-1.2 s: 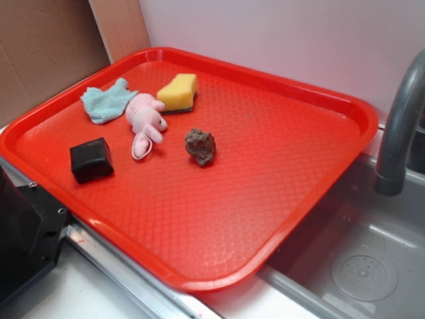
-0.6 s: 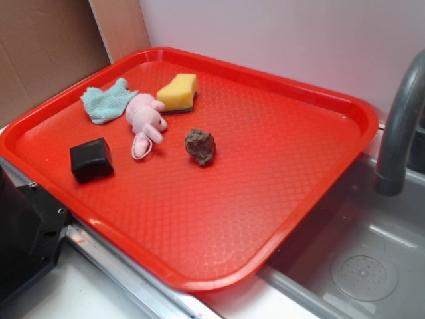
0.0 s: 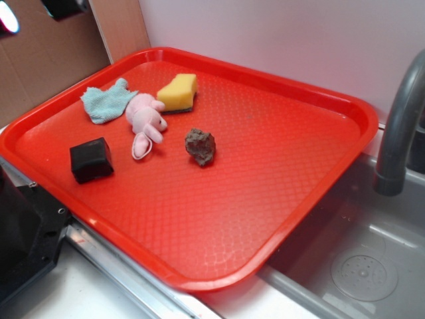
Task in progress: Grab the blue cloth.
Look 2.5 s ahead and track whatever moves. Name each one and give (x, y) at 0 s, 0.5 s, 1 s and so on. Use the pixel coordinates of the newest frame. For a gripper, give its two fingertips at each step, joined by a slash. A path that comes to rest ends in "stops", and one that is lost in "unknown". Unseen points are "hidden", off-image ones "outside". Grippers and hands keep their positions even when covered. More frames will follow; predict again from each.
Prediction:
blue cloth: (107, 102) (106, 102) (104, 102) (101, 101) (104, 69) (108, 39)
robot's right gripper: (20, 39)/(75, 22) (74, 77)/(117, 58) (91, 108)/(130, 93) (96, 108)/(120, 99) (103, 94)/(117, 90) (119, 31)/(133, 27)

